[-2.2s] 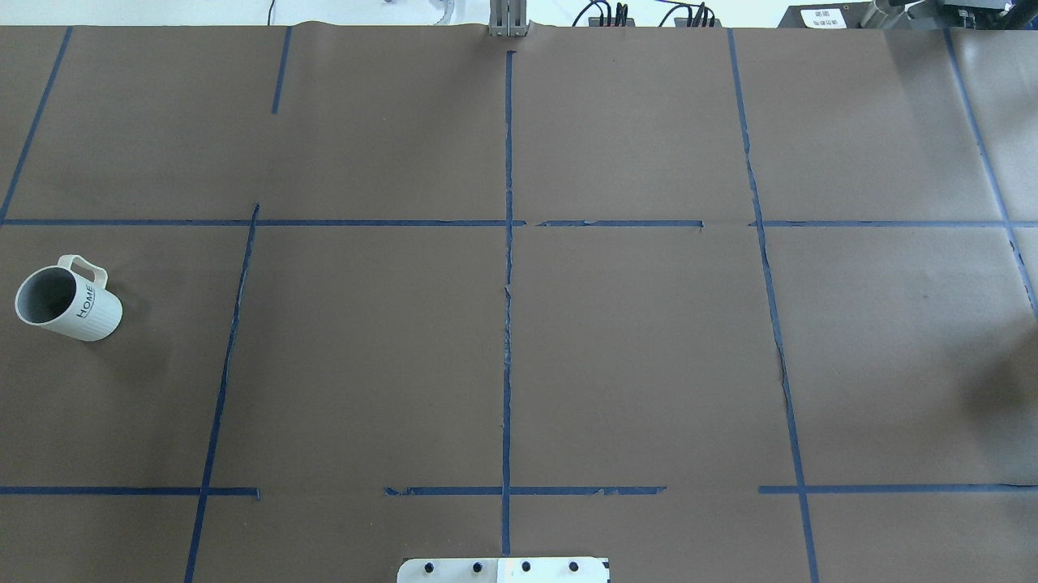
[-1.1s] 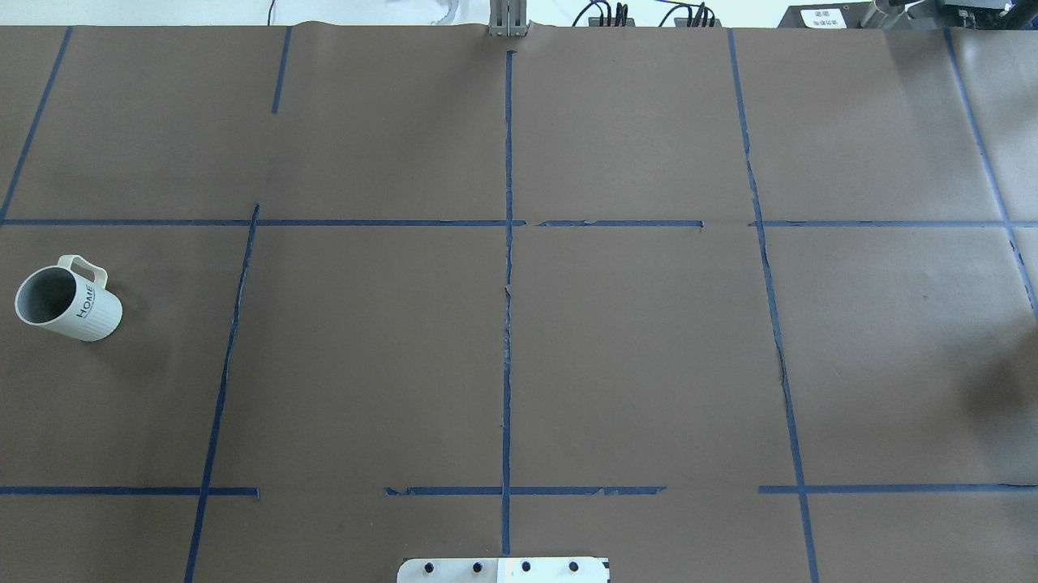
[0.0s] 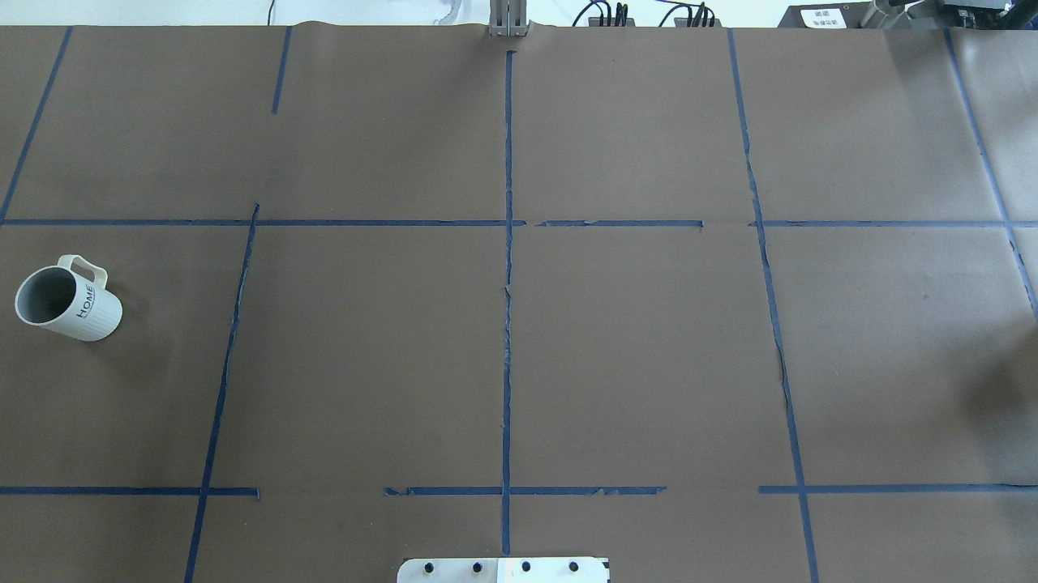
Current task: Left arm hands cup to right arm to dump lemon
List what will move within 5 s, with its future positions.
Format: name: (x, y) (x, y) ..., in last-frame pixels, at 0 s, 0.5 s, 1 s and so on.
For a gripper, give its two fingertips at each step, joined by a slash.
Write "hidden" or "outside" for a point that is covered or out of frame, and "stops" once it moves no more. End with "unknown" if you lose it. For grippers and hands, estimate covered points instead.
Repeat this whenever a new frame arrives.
white mug: (70, 300) (70, 300) (70, 300) (70, 300) (70, 300) (165, 262) (285, 222) (425, 203) (513, 208) (540, 223) (553, 236)
robot's left gripper: outside outside outside outside/(32, 299) (7, 307)/(35, 307) (92, 283)/(94, 283) (249, 223)/(252, 222) (391, 205)/(394, 204) (481, 218)/(484, 217) (504, 232)/(507, 231) (519, 248)/(523, 247)
robot's right gripper: outside outside outside outside outside (962, 255)/(1008, 228) (787, 212)/(838, 182) (648, 233)/(704, 197) (538, 290)/(599, 251) (529, 287)/(592, 249) (529, 277)/(593, 241)

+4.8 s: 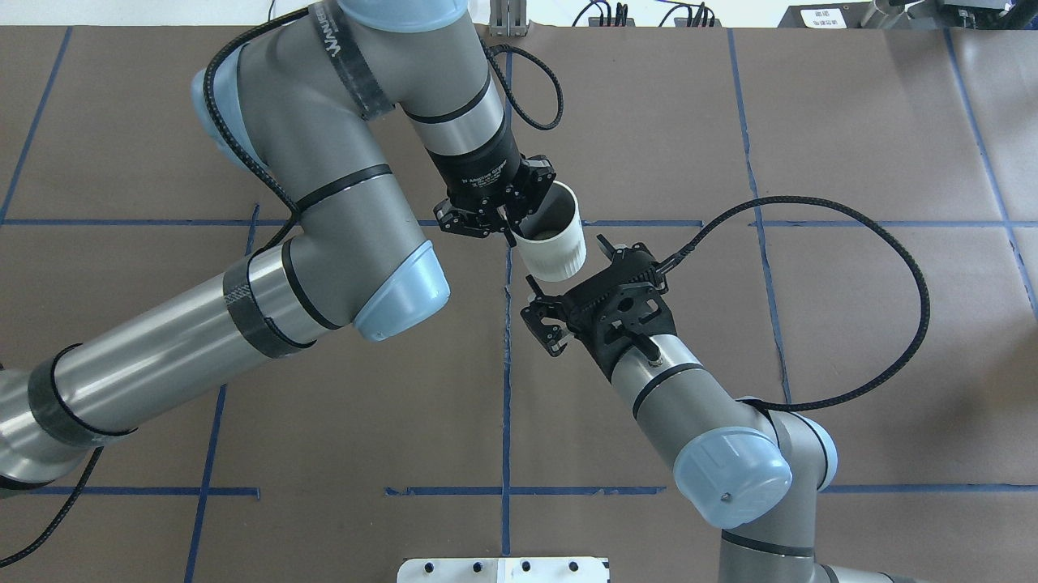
white mug: (548, 230) (560, 243) (563, 246) (566, 249) (670, 245) (776, 241) (883, 236) (989, 225) hidden hidden hidden
robot's left gripper: (513, 241)/(516, 239) (526, 258)/(529, 257) (531, 268)/(534, 267) (534, 274)/(544, 269) (503, 271)/(574, 239) (493, 251)/(570, 214) (485, 248)/(562, 211) stops
robot's right gripper: (530, 278)/(594, 241) (528, 277)/(591, 240) (531, 274)/(594, 238) (535, 272)/(590, 241) (551, 270)/(607, 240) (685, 263)/(743, 240) (826, 262)/(881, 251) (932, 251)/(982, 246) outside outside outside

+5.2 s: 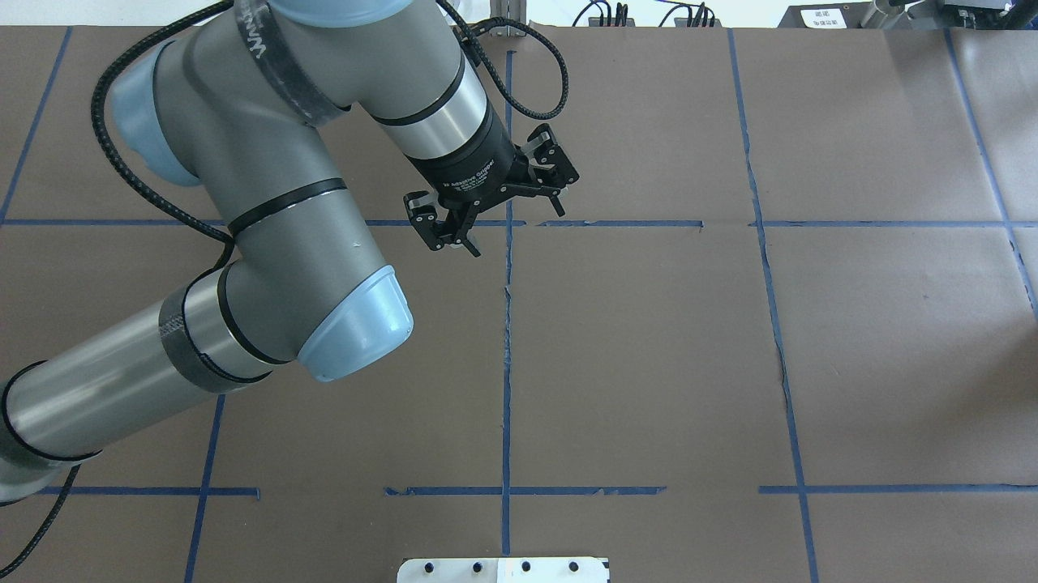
white mug: hidden hidden hidden hidden hidden hidden hidden (929, 107) (754, 162) (639, 192) (593, 208)
robot's left gripper: (478, 250)/(555, 212) (473, 251)/(550, 215) (472, 252)/(548, 215) (472, 251)/(547, 215) (471, 250)/(548, 213) (473, 250)/(550, 213) (473, 249)/(550, 212) (472, 245)/(548, 208) (476, 237)/(552, 200) (476, 231)/(551, 194) (472, 217)/(543, 181)
robot's right gripper: outside outside outside outside outside outside outside/(1023, 143) (915, 78)/(896, 132) (701, 170)/(731, 187) (584, 214)/(634, 208) (540, 247)/(595, 230)

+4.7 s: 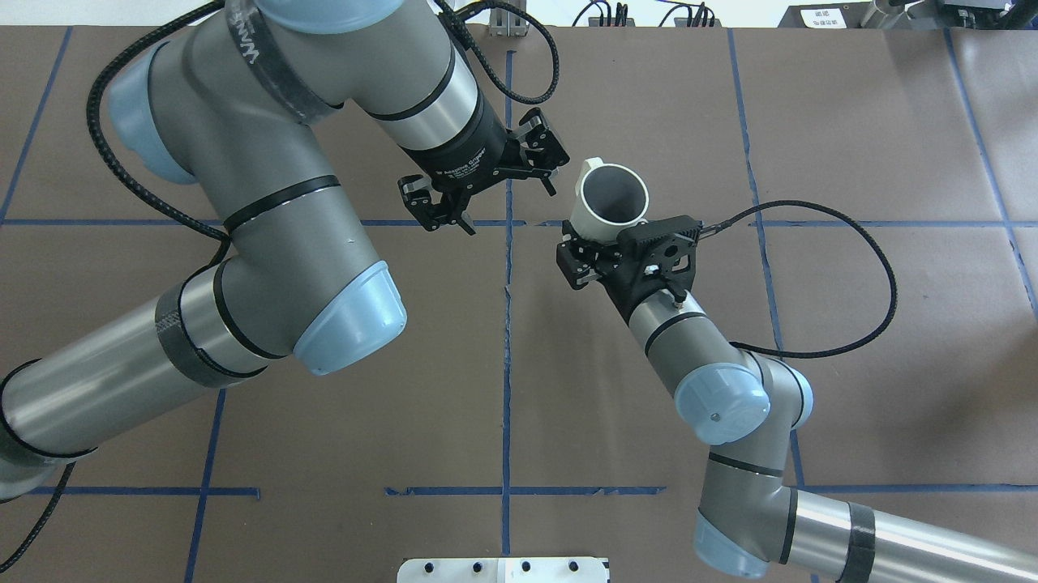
white mug: (608, 201) (584, 213) (560, 224) (548, 230) (548, 230) (549, 230) (549, 230) (547, 225) (544, 217) (498, 223) (279, 257)
robot's left gripper: (473, 227)/(548, 190) (480, 211)/(548, 176) (484, 215)/(547, 184) (486, 216)/(549, 185) (491, 231)/(553, 202) (497, 247)/(551, 222) (504, 251)/(541, 234) (512, 246)/(515, 245) (509, 239)/(513, 238) (421, 245)/(425, 244) (226, 268)/(230, 268)
robot's right gripper: (565, 223)/(618, 212) (528, 254)/(584, 236) (516, 252)/(573, 232) (514, 252)/(572, 231) (515, 251)/(572, 231) (517, 246)/(574, 225) (518, 243)/(575, 221) (519, 247)/(581, 219) (525, 262)/(585, 233) (534, 245)/(593, 215) (611, 175)/(670, 145)

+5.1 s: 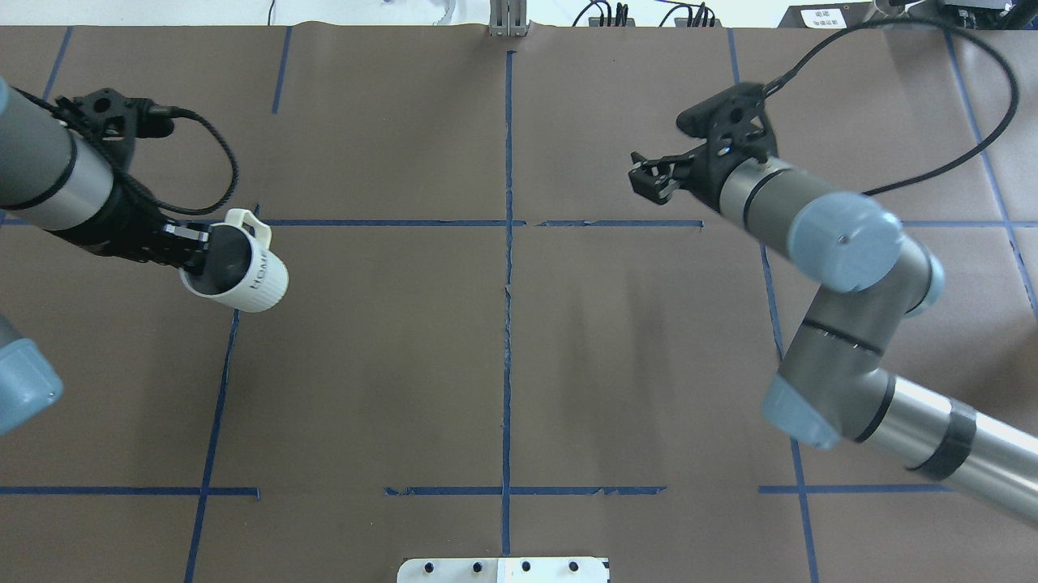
white mug: (237, 264) (137, 272) (81, 288) (57, 301) (64, 309) (71, 318) (76, 324) stops
robot's left gripper: (193, 268)/(196, 269) (59, 264)/(63, 265) (2, 292)/(5, 292) (6, 297)/(9, 297) (38, 307)/(40, 307) (29, 324)/(32, 324) (16, 332)/(36, 332) outside/(39, 310) outside outside outside
robot's right gripper: (633, 157)/(692, 127) (768, 91)/(827, 69) (888, 101)/(946, 84) (912, 121)/(968, 106) (911, 122)/(967, 107) (910, 121)/(966, 105) (910, 121)/(966, 105) (941, 138)/(997, 123) outside outside outside

